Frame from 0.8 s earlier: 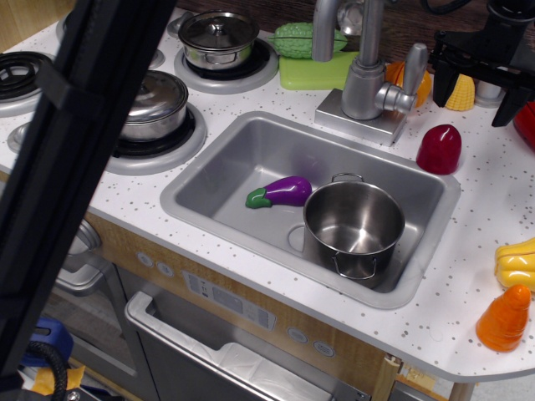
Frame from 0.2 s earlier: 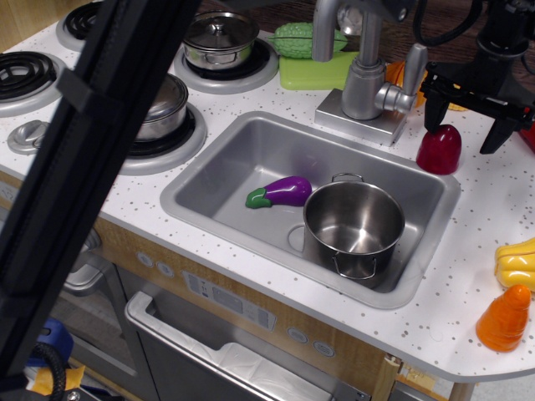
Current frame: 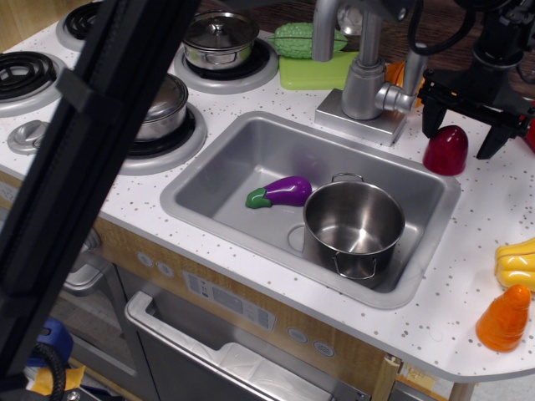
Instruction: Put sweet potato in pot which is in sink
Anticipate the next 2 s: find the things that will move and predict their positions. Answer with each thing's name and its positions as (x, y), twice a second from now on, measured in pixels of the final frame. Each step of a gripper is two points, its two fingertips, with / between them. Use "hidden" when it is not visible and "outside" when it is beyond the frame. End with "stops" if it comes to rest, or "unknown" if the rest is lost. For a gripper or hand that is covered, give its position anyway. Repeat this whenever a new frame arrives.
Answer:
dark red toy sweet potato: (446, 151) (437, 146) (447, 146) (445, 139) (419, 131)
black robot gripper: (429, 137)/(481, 158) (412, 148)/(461, 166) (418, 150)/(466, 171) (414, 142)/(462, 166) (386, 135)/(437, 161)

